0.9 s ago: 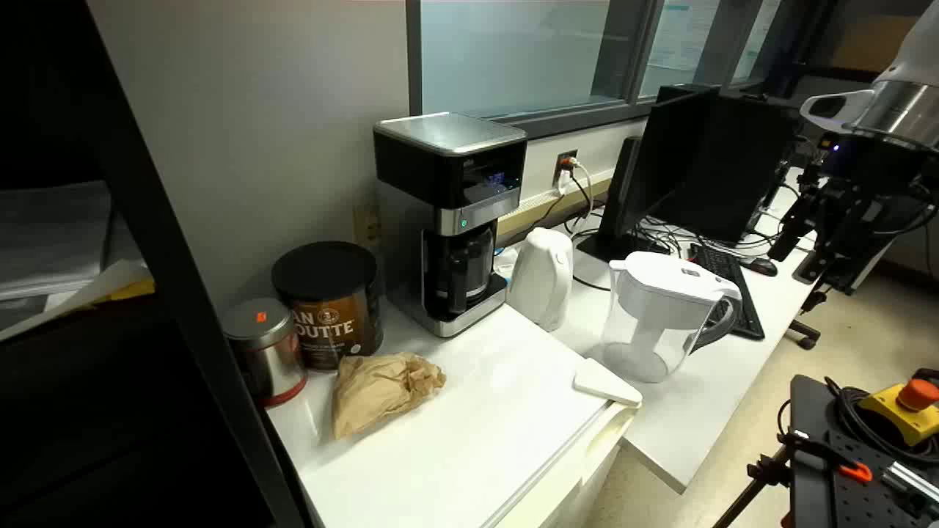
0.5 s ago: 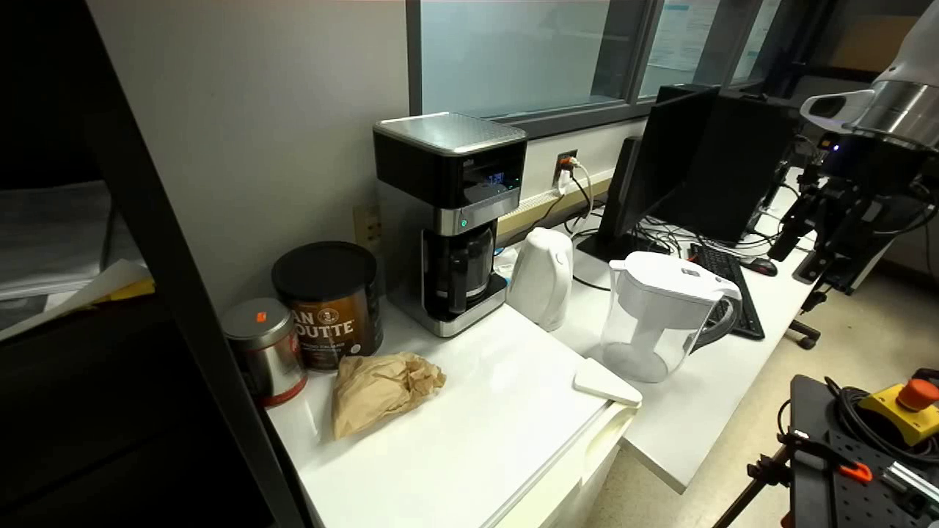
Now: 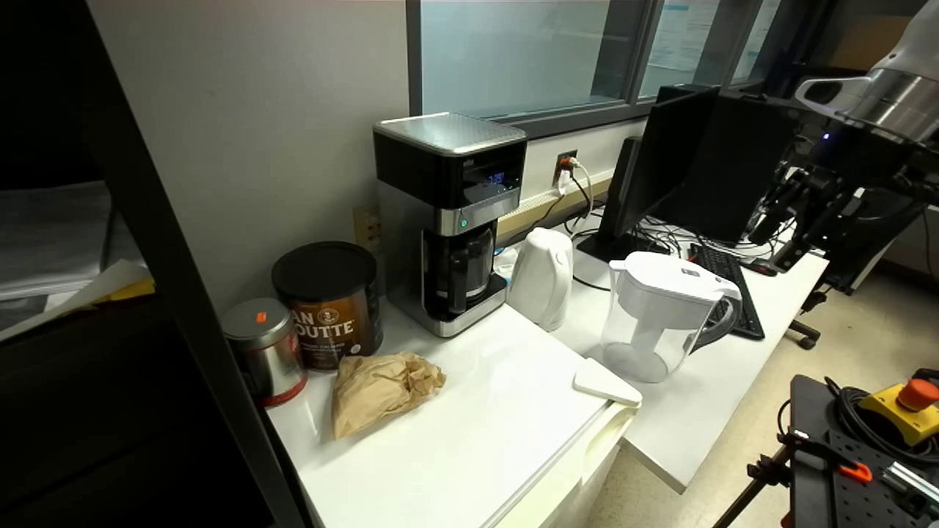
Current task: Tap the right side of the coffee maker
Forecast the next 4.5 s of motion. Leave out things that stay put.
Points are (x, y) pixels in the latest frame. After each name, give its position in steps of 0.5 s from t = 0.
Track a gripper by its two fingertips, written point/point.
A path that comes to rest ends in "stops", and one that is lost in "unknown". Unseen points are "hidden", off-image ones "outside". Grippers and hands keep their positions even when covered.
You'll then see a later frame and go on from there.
gripper: (756, 245)/(774, 270) (708, 226)/(713, 254) (669, 217)/(668, 225) (634, 190)/(634, 191) (591, 186)/(591, 187) (554, 195)/(554, 196) (529, 197)/(528, 198) (514, 201)/(514, 202) stops

